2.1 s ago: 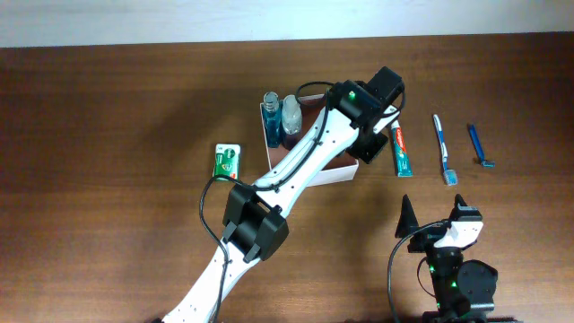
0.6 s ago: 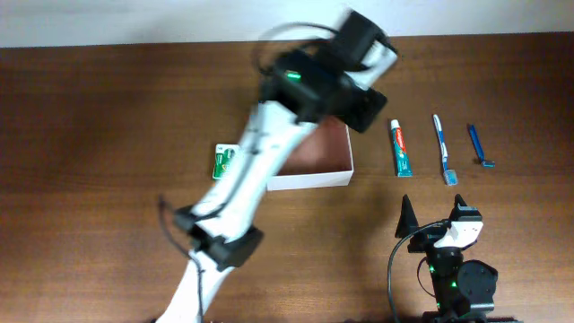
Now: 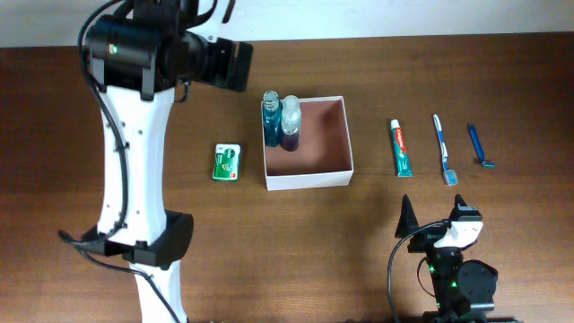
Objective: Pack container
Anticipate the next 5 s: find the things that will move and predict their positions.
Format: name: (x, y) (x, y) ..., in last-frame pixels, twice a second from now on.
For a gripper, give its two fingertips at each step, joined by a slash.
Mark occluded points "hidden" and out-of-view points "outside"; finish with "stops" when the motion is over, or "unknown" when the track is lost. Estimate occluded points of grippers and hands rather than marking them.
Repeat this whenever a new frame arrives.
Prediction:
robot's left gripper: (195, 58)/(247, 71) (180, 123)/(226, 124) (197, 149)/(238, 148) (198, 160)/(237, 158) (206, 156)/(246, 155) (206, 162)/(246, 162) (208, 160)/(247, 159) (206, 160)/(245, 159) (205, 160)/(244, 159) (205, 166)/(244, 165) (206, 165)/(243, 164)

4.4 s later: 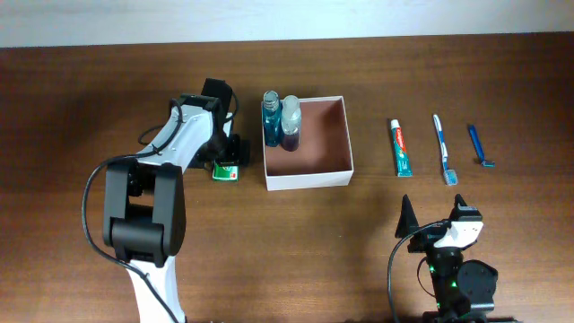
green soap bar: (227, 162) (227, 162) (227, 162) (226, 163) (225, 163) (220, 149) (210, 96) (255, 74) hidden (338, 101) (335, 119)
robot's left gripper: (205, 166)/(244, 165) (206, 165)/(244, 164) (208, 165)/(241, 164) (211, 165)/(239, 164) (216, 165)/(234, 164) (212, 153)/(231, 152) (202, 93)/(224, 91) (231, 55)/(256, 55) (324, 72)/(350, 80) (333, 95)/(356, 99) (328, 113)/(349, 115)

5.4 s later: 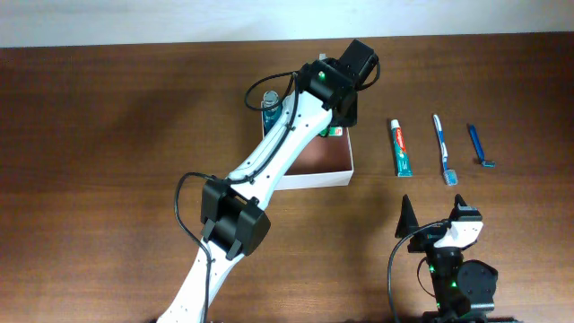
green soap bar: (329, 119) (329, 119) (326, 135) stops
robot's left gripper: (319, 115)/(340, 115) (319, 115)/(340, 115) (316, 115)/(343, 115) (323, 99)/(350, 100) (258, 64)/(299, 63) (116, 61)/(166, 42) (100, 99)/(145, 80) (109, 117)/(154, 100) stops
robot's right gripper: (406, 197)/(452, 196) (407, 197)/(452, 196) (406, 197)/(452, 196) (407, 197)/(452, 196) (407, 197)/(452, 196) (406, 197)/(452, 196) (401, 197)/(442, 196) (383, 204)/(420, 191) (412, 168)/(465, 154) (397, 107)/(444, 103) (384, 126)/(424, 124)

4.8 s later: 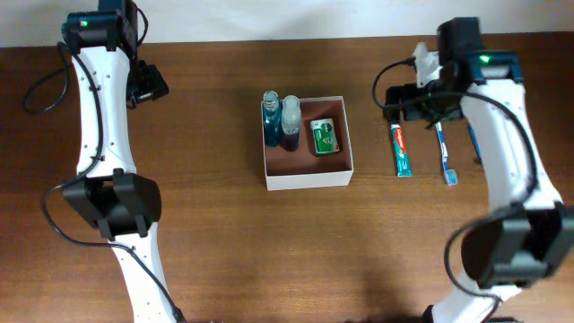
toothpaste tube: (401, 149) (401, 149) (401, 149) (401, 149) (401, 149) (401, 150) (401, 135) (379, 120) (346, 136) (320, 160) (315, 161)
robot's right gripper: (384, 116)/(425, 114) (381, 142)/(420, 140) (385, 143)/(417, 141) (383, 148)/(414, 145) (383, 153)/(414, 150) (390, 153)/(407, 152) (400, 149)/(402, 149) (377, 119)/(378, 120) (331, 124)/(336, 124) (343, 119)/(354, 119) (416, 112)/(440, 117)

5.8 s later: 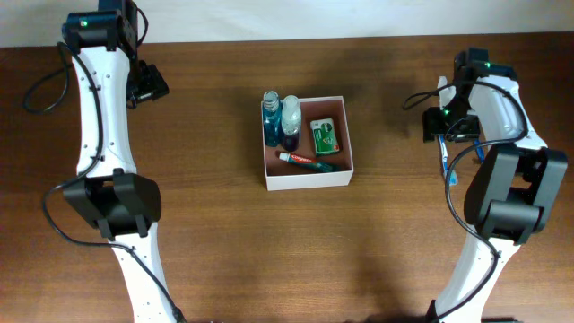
blue and white toothbrush: (444, 151) (444, 151) (443, 151) (427, 148) (383, 123) (338, 119) (319, 127) (306, 136) (307, 144) (311, 146) (311, 146)
robot's right gripper: (425, 140)/(451, 141) (422, 148)/(444, 148) (422, 147)/(442, 147) (428, 152)/(428, 152) (391, 103)/(391, 103) (323, 112)/(324, 112) (324, 119)/(324, 119) (314, 115)/(339, 132) (335, 112)/(366, 130) (432, 101)/(470, 118) (484, 120)/(527, 131)

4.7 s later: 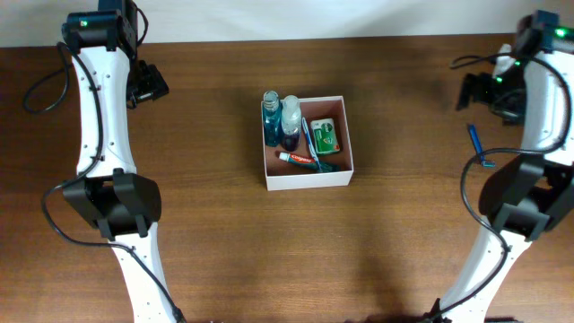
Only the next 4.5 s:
blue razor: (479, 147) (479, 147) (479, 147) (479, 147) (464, 134) (445, 117) (373, 109) (329, 121) (318, 132) (312, 136)
robot's right gripper: (459, 108)/(500, 122) (478, 129)/(519, 137) (468, 135)/(507, 138) (460, 145)/(498, 148) (478, 147)/(478, 147) (442, 111)/(442, 111) (366, 99)/(366, 100) (324, 126)/(324, 126) (316, 120)/(337, 134) (326, 112)/(352, 127)

